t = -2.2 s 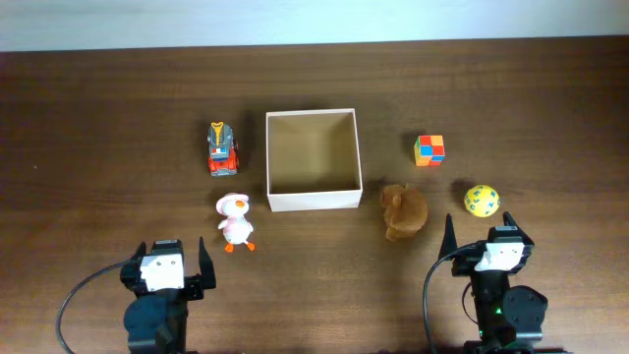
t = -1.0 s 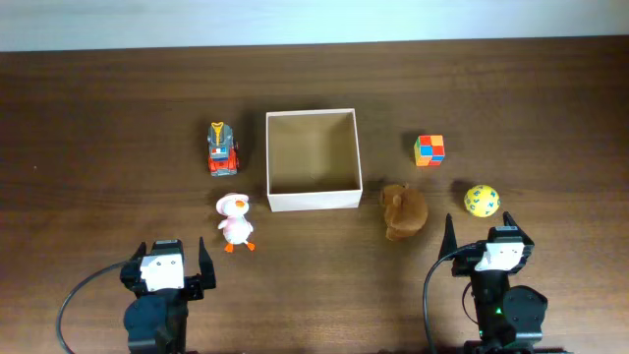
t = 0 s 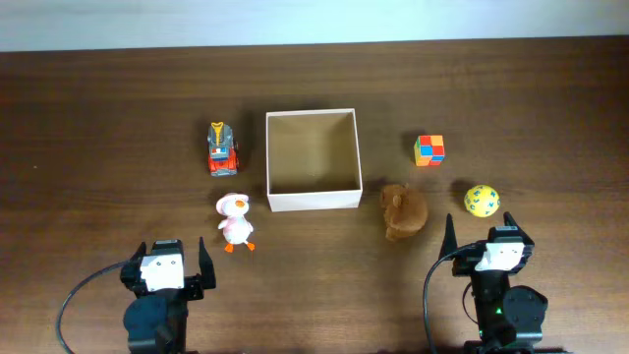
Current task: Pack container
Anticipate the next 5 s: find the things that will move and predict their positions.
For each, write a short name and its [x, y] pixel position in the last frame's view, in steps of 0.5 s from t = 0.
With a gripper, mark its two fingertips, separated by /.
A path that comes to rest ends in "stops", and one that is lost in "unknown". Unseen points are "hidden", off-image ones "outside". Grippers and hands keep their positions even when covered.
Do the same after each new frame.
robot's right gripper: [451, 216]/[505, 214] [480, 194]/[539, 201] [491, 80]/[555, 81] [469, 51]/[529, 48] [451, 68]/[504, 66] [427, 99]/[471, 95] [405, 133]/[445, 128] [409, 135]/[449, 132] [422, 140]/[462, 140] [415, 143]/[450, 150] [412, 146]/[443, 155]

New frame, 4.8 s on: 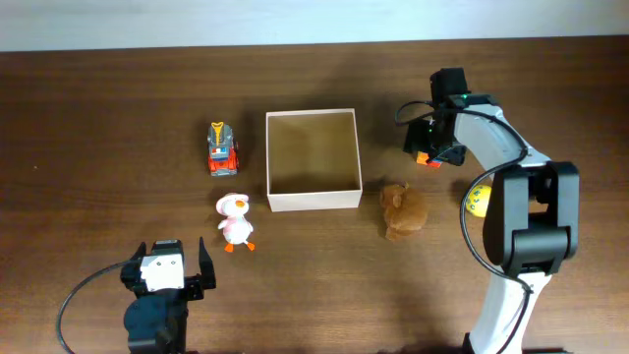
multicolored puzzle cube: [430, 152] [430, 152] [430, 152] [432, 152] [432, 151] [434, 135] [425, 94] [379, 86] [339, 103] [335, 125] [334, 133]
robot's right gripper: [410, 148]/[442, 156] [416, 143]/[447, 152] [418, 148]/[446, 155] [419, 149]/[445, 155] [421, 149]/[442, 153] [423, 134]/[444, 138] [415, 83]/[438, 86] [360, 82]/[384, 81] [324, 101]/[346, 97] [326, 127]/[347, 122] [322, 132]/[343, 127]

